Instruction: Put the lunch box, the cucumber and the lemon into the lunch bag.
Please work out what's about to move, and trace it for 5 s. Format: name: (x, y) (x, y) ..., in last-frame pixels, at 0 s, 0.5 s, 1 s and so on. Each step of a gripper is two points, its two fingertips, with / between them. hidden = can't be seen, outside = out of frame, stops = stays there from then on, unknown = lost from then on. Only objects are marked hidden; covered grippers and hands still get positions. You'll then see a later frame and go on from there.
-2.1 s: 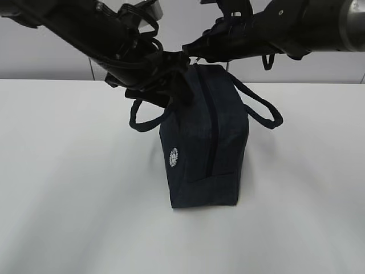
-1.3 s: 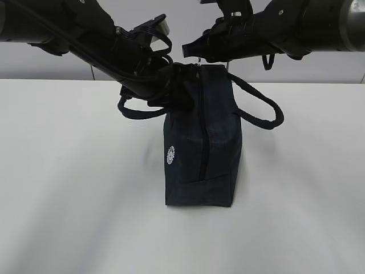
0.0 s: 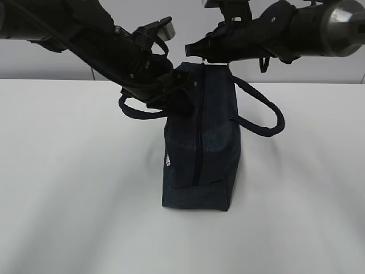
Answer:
dark blue lunch bag: (201, 136) (199, 140) (196, 152) (197, 152) (196, 152) (196, 152) (195, 152) (195, 153) stops
robot's left gripper: (192, 113)/(192, 113) (191, 115)/(191, 115) (186, 127)/(186, 127) (182, 118)/(197, 118) (172, 83)/(188, 82) (173, 81)/(188, 80) (177, 95)/(186, 95) (182, 98)/(182, 98) (189, 99)/(189, 99) stops
robot's right gripper: (204, 51)/(204, 51) (212, 61)/(212, 61) (210, 75)/(210, 75) (215, 73)/(215, 73) (214, 75)/(214, 75) (213, 76)/(213, 76) (213, 77)/(213, 77) (213, 77)/(213, 77) (214, 80)/(214, 80) (213, 90)/(213, 90) (214, 98)/(214, 98)

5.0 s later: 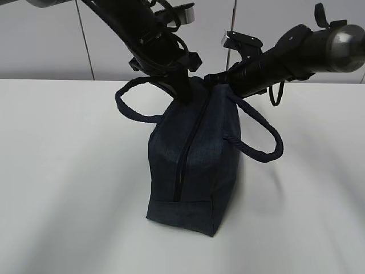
robot's left gripper: (188, 99)/(188, 99) (187, 99)/(187, 99) (186, 100)/(187, 100) (186, 100)/(187, 100) (186, 100)/(186, 100) (186, 100)/(186, 100) (185, 100)/(186, 100) (166, 84)/(184, 85) (147, 47)/(168, 47) (85, 34)/(109, 37) outside/(15, 39)
robot's right gripper: (215, 97)/(215, 97) (214, 101)/(214, 101) (214, 104)/(214, 104) (213, 104)/(214, 104) (206, 95)/(221, 96) (211, 65)/(227, 66) (237, 64)/(252, 57) (269, 65)/(285, 57) (286, 72)/(304, 65) (319, 37)/(341, 31) outside

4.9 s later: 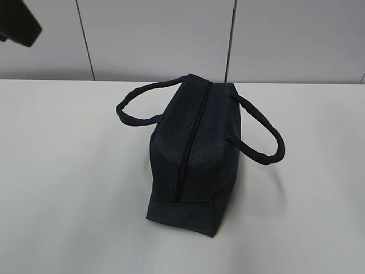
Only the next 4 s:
robot's left gripper: (14, 32)/(35, 35) outside outside stops

